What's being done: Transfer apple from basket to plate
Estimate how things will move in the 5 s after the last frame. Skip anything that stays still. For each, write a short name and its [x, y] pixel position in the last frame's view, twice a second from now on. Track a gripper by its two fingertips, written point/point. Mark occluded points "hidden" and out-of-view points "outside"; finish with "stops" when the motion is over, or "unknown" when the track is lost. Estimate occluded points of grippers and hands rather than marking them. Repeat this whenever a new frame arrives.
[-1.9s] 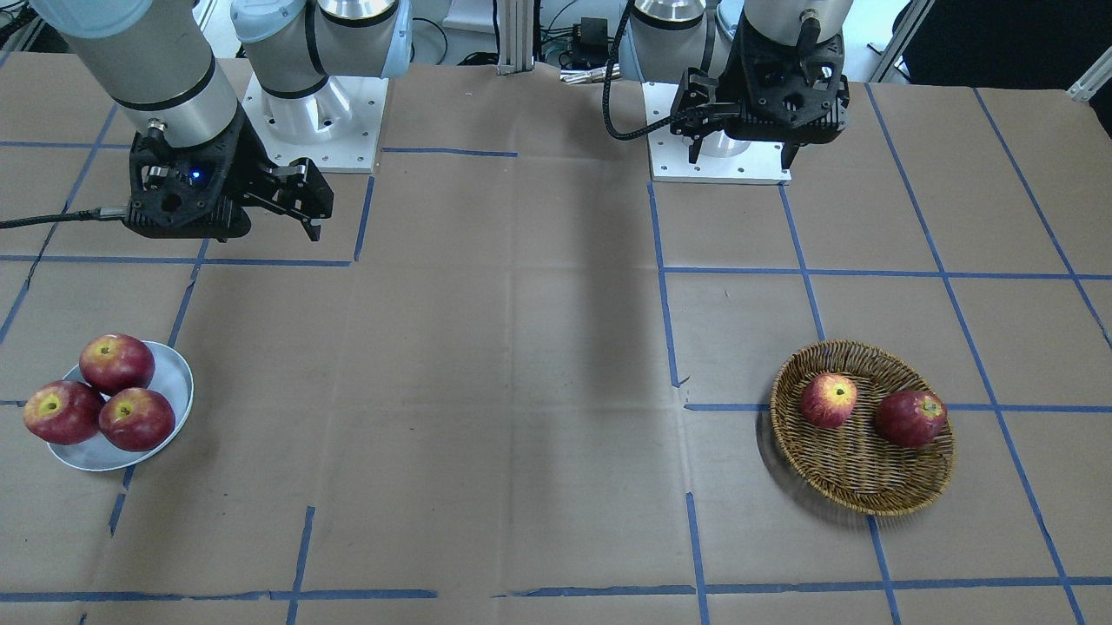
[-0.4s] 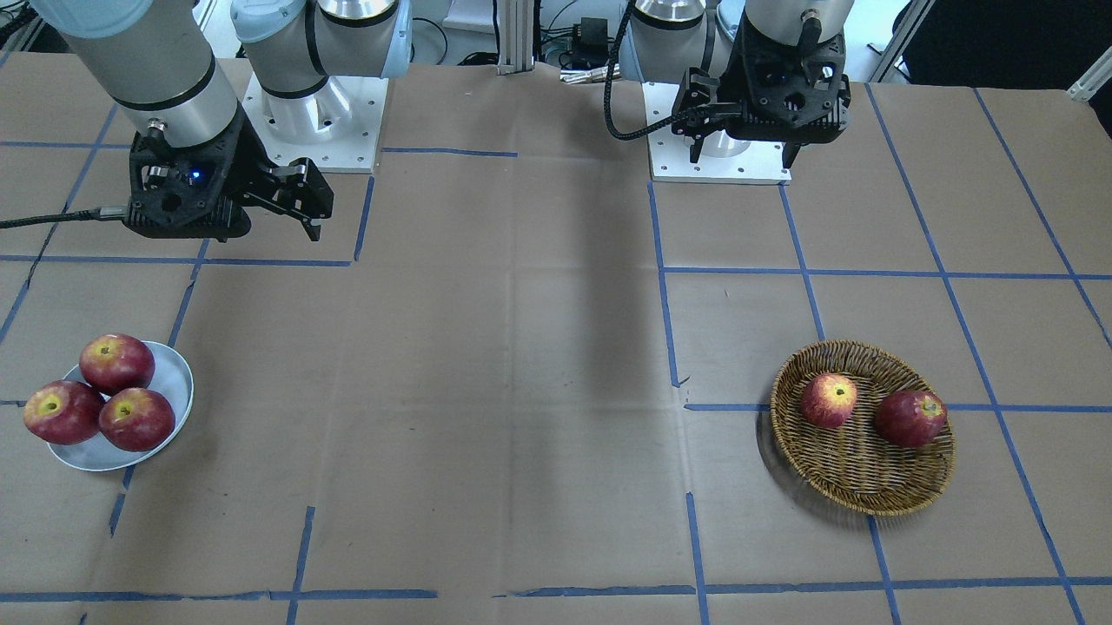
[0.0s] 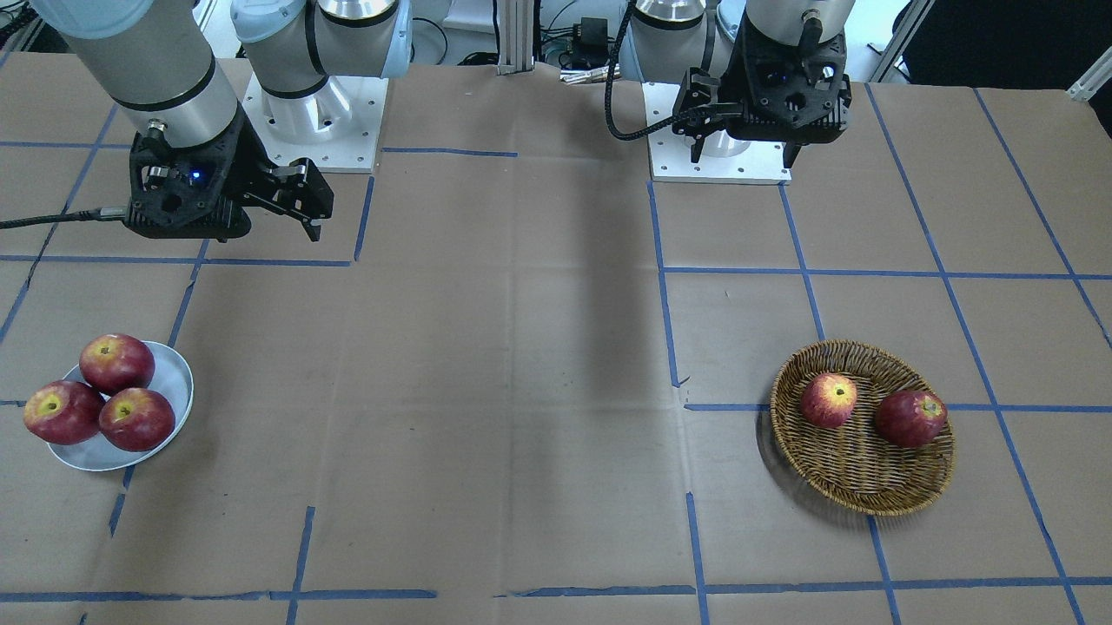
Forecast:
red-yellow apple: [829, 399] [829, 399] [829, 399] [829, 399] [829, 399] [829, 399] [826, 400] [821, 401] [799, 398] [765, 393] [647, 374]
robot's left gripper: [781, 163]/[697, 158] [786, 165]/[703, 158] [830, 172]/[748, 159] [871, 197]/[796, 184] [883, 297]/[814, 274] [882, 375]/[820, 346] [866, 410]/[807, 380] [842, 406]/[791, 379] [844, 406]/[811, 389] [788, 390]/[749, 377] [650, 360]/[611, 353]

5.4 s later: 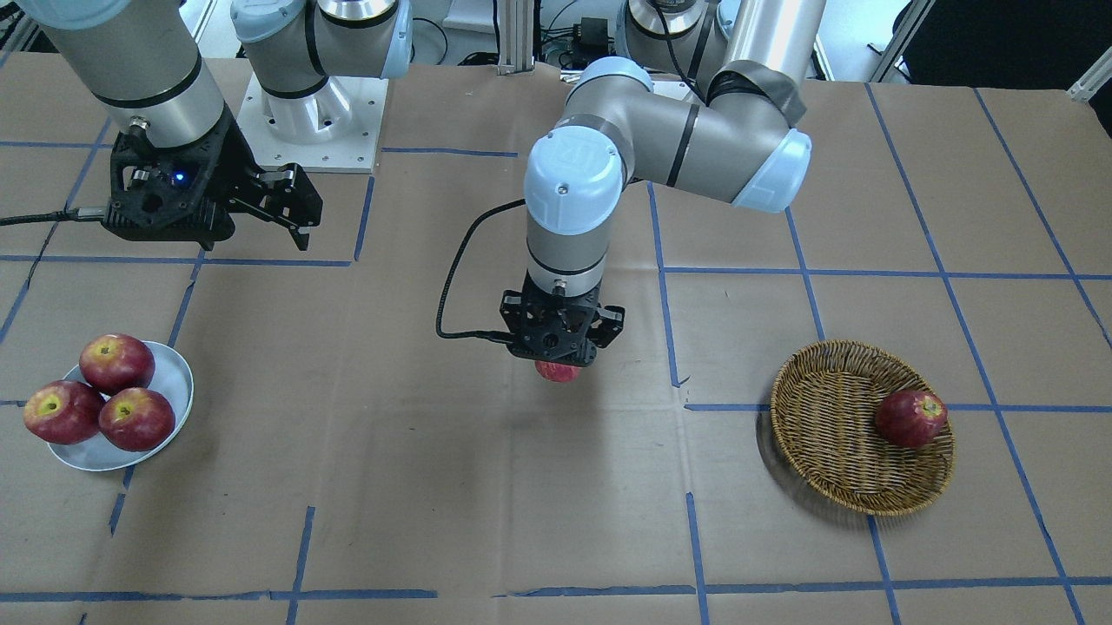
red-yellow apple: [558, 359] [502, 370] [498, 381] stops
robot's left gripper: [575, 353]/[538, 348] [515, 367]/[481, 361] [511, 377]/[477, 371] [517, 383]/[478, 376] [532, 377]/[469, 366] [567, 330]/[499, 317] [679, 242]/[603, 225] [795, 133]/[715, 119] [797, 129]/[719, 115] stops
robot's right gripper: [302, 242]/[216, 242] [303, 245]/[218, 245] [303, 249]/[218, 249] [304, 247]/[219, 247] [304, 247]/[219, 247] [304, 247]/[219, 247] [309, 248]/[223, 247] [395, 274]/[313, 273] [498, 330]/[424, 328] [529, 372]/[464, 371] [525, 383]/[464, 382]

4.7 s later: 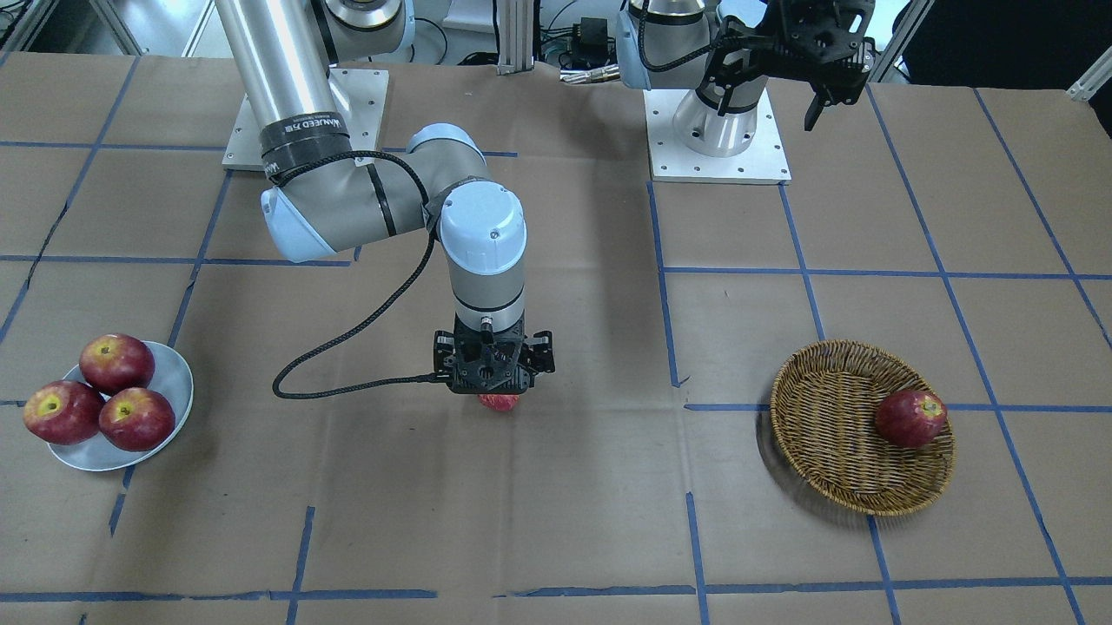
red-yellow apple: [499, 384] [499, 384] [462, 381] [356, 372] [251, 364] [183, 367] [119, 372] [66, 377] [75, 377] [85, 377] [85, 377]
robot's right gripper: [528, 378]/[464, 377] [525, 384]/[464, 383] [515, 388]/[475, 388] [491, 381]/[451, 379] [295, 366]/[247, 364] [132, 354]/[83, 356] [81, 374]/[33, 378] [97, 380]/[52, 384] [105, 381]/[60, 385] [86, 378]/[2, 385] [133, 333]/[41, 345]

